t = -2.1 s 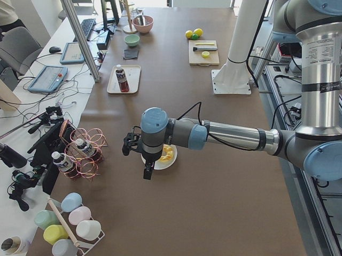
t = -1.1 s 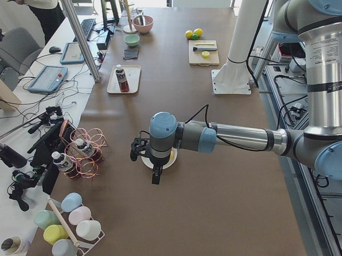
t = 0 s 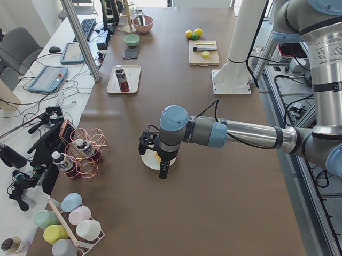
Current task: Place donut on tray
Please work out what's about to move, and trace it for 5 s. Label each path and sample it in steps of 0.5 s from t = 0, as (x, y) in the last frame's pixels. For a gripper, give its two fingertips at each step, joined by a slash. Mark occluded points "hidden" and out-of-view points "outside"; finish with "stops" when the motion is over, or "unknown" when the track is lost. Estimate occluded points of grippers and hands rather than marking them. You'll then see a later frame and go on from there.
white round plate: (159, 155) (159, 155) (159, 155) (159, 155) (159, 155) (159, 154) (159, 154) (159, 153) (159, 152) (159, 147) (159, 142)
golden twisted donut: (164, 154) hidden hidden hidden hidden hidden (164, 152) (164, 152) (164, 151) (164, 147) (164, 143)
robot's left gripper: (162, 176)/(166, 158) (162, 174)/(166, 155) (153, 178)/(158, 160) (149, 179)/(155, 162) (155, 177)/(159, 162) (155, 175)/(159, 162) (153, 173)/(156, 163) (153, 172)/(156, 165) (154, 171)/(155, 166) (154, 170)/(155, 168) (155, 166)/(155, 165)

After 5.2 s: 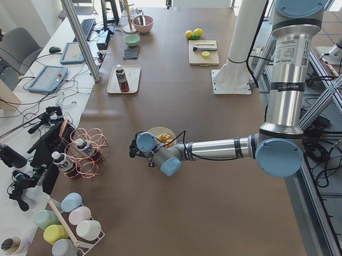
white round plate: (159, 140) (153, 113) (148, 86) (150, 73) (155, 64) (157, 60) (158, 57) (159, 54) stops
golden twisted donut: (164, 141) (157, 114) (151, 88) (153, 75) (157, 65) (158, 61) (159, 58) (161, 55) stops
robot's left gripper: (155, 159)/(155, 158) (146, 131)/(146, 130) (147, 104)/(147, 104) (154, 83)/(153, 82) (161, 73)/(161, 72) (165, 67)/(165, 67) (165, 65)/(165, 65) (166, 64)/(166, 63) (166, 63)/(166, 63) (166, 62)/(166, 62) (167, 65)/(165, 59)
robot's right gripper: (168, 10)/(166, 7) (161, 10)/(161, 7) (153, 14)/(154, 13) (151, 22)/(152, 21) (152, 33)/(153, 32) (157, 42)/(158, 41) (162, 47)/(163, 46) (163, 47)/(164, 46) (164, 45)/(165, 45) stops

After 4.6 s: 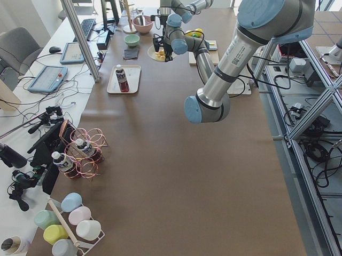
white round plate: (160, 53) (157, 53) (155, 52) (152, 52) (144, 58) (135, 63) (127, 69) (124, 71) (122, 72) stops
golden twisted donut: (161, 54) (159, 54) (157, 53) (155, 53) (146, 59) (136, 65) (127, 71) (125, 72) stops
robot's left gripper: (166, 62)/(166, 62) (167, 65)/(165, 59) (168, 66)/(164, 56) (165, 64)/(162, 53) (165, 66)/(161, 55) (166, 70)/(162, 58) (166, 72)/(162, 60) (165, 73)/(161, 62) (165, 73)/(161, 62) (165, 73)/(160, 62) (162, 74)/(158, 63)
robot's right gripper: (165, 45)/(165, 45) (165, 45)/(165, 44) (162, 43)/(162, 43) (158, 45)/(158, 45) (142, 49)/(142, 49) (135, 54)/(135, 54) (133, 61)/(133, 61) (133, 64)/(133, 64) (130, 65)/(130, 65) (129, 66)/(132, 64) (125, 60)/(131, 55)

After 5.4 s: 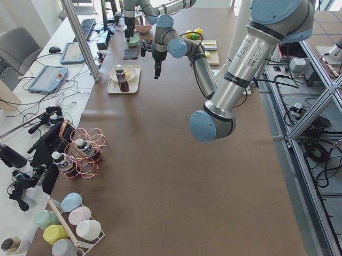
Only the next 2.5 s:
robot's left gripper: (156, 79)/(156, 69) (142, 95)/(147, 86) (145, 122)/(151, 111) (157, 151)/(162, 137) stops
robot's right gripper: (128, 43)/(132, 38) (136, 24)/(137, 19) (148, 13)/(147, 9) (159, 6)/(158, 2) (163, 4)/outside (162, 3)/outside

